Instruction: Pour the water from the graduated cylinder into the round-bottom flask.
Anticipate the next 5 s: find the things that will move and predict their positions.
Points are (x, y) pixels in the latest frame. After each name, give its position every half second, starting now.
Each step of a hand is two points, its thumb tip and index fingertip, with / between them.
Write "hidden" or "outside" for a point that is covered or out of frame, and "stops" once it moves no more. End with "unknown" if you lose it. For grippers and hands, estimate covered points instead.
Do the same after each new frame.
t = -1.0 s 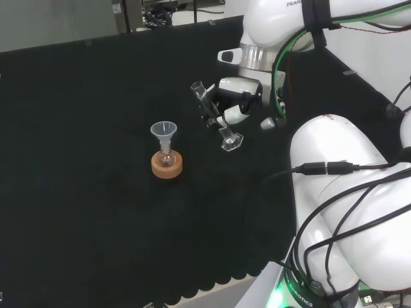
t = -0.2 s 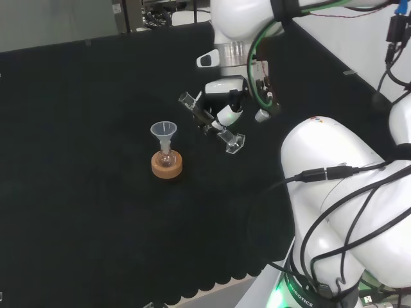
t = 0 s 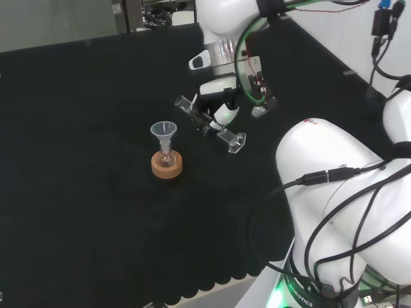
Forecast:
clear glass graduated cylinder: (209, 123) (210, 126) (214, 126) (212, 125) (211, 125) (211, 123) (211, 121) (211, 120) (213, 118) stops
white and black robot hand: (206, 132)/(201, 119) (207, 134)/(201, 124) (211, 135)/(203, 125) (211, 135)/(202, 125) (210, 134)/(200, 124) (210, 133)/(200, 123) (210, 131)/(200, 122) (211, 130)/(200, 121) (214, 128)/(202, 119) stops

